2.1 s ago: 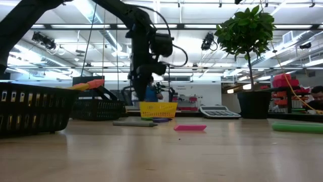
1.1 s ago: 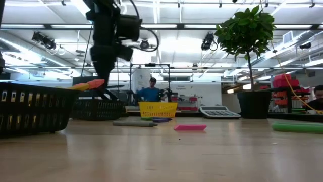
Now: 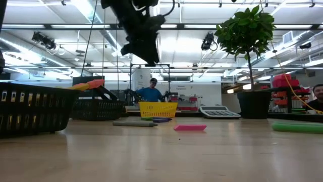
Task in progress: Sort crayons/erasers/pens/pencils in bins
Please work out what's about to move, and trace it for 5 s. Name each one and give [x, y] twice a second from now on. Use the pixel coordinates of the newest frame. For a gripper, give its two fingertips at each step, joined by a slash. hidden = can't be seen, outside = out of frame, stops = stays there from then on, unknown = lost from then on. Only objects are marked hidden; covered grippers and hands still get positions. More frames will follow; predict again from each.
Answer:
purple crayon: [160, 120] [160, 120] [160, 120] [160, 120] [160, 120] [158, 117] [129, 73] [48, 62] hidden hidden hidden
robot's left gripper: [153, 65]/[157, 62] [160, 95]/[168, 93] [159, 108]/[169, 106] [156, 119]/[166, 118] [155, 125]/[164, 125] [157, 120]/[160, 119] [129, 72]/[131, 70] [52, 62]/[51, 60] [39, 72]/[38, 70] [52, 71]/[46, 67] [112, 42]/[114, 33]
robot's right gripper: outside/[232, 1] outside outside outside outside outside outside outside outside outside/[235, 4] [204, 6]/[212, 12]

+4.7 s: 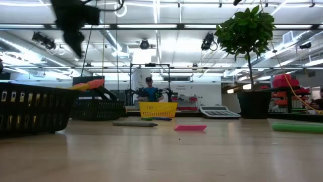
robot's left gripper: [79, 60]/[77, 54] [114, 40]/[116, 30] [104, 28]/[109, 18] [97, 13]/[103, 1] outside outside [112, 7]/outside [137, 42]/[143, 33] [127, 44]/[125, 31] [123, 66]/[117, 58] [138, 87]/[130, 83]
robot's right gripper: [227, 0]/[234, 5] [193, 25]/[201, 29] [172, 60]/[178, 64] [144, 39]/[150, 45] outside/[153, 6] outside outside outside outside outside outside

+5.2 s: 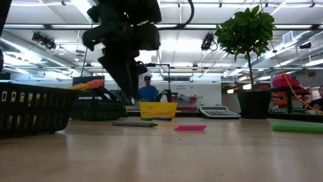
gray pen: [135, 124] [135, 124] [135, 124] [136, 121] [134, 109] [127, 102] [113, 100] [100, 99] hidden hidden hidden
robot's left gripper: [136, 97]/[129, 94] [133, 123]/[127, 124] [130, 125]/[126, 126] [129, 125]/[127, 126] [123, 120]/[122, 120] [124, 98]/[124, 98] [108, 89]/[107, 89] [96, 97]/[95, 97] [101, 93]/[99, 92] [109, 63]/[109, 60] [108, 52]/[109, 48]
robot's right gripper: outside outside outside outside outside outside outside outside/[206, 5] [173, 1]/[179, 8] [160, 63]/[166, 67] [161, 95]/[167, 97]

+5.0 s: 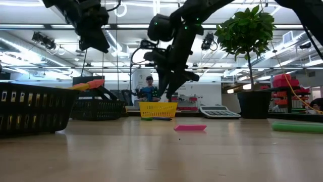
robot's left gripper: [108, 52]/[109, 48] [107, 52]/[109, 48] [108, 53]/[109, 48] [107, 53]/[109, 48] [107, 53]/[109, 48] [107, 53]/[109, 48] [109, 52]/[111, 48] [127, 56]/[128, 51] [149, 71]/[146, 69] [159, 93]/[154, 94] [161, 106]/[156, 107]
robot's right gripper: [161, 95]/[167, 97] [161, 110]/[167, 111] [165, 115]/[171, 116] [164, 119]/[169, 119] [166, 119]/[167, 119] [163, 111]/[164, 111] [160, 92]/[161, 92] [167, 34]/[168, 34] [174, 12]/[175, 13] outside outside

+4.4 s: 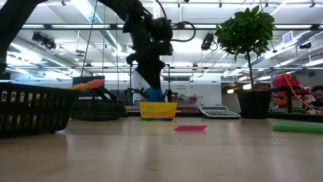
dark blue pen: [161, 119] [161, 119] [161, 119] [162, 119] [163, 119] [164, 119] [157, 104] [148, 84] [116, 82] [102, 96] hidden
robot's left gripper: [159, 88]/[155, 87] [158, 105]/[153, 107] [162, 106]/[157, 107] [158, 116]/[153, 117] [156, 122]/[152, 123] [158, 122]/[157, 122] [153, 117]/[153, 117] [146, 87]/[146, 86] [110, 82]/[110, 82] [100, 92]/[99, 92] [120, 73]/[122, 71]
robot's right gripper: [184, 2]/[185, 3] outside outside outside outside outside outside outside outside outside [219, 1]/[220, 2]

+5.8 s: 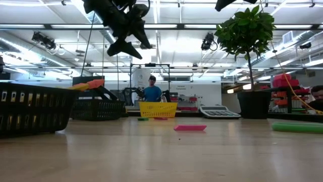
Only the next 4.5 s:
robot's left gripper: [142, 58]/[151, 49] [151, 36]/[157, 28] [154, 26]/[159, 18] [155, 24]/[160, 17] [158, 47]/[165, 41] [145, 86]/[153, 84] [142, 102]/[155, 101] [141, 107]/[154, 106] stops
robot's right gripper: [216, 10]/[217, 11] [214, 12]/[215, 13] [212, 6]/[213, 8] [212, 8]/[213, 9] [225, 14]/[226, 15] [225, 18]/[225, 19] stops

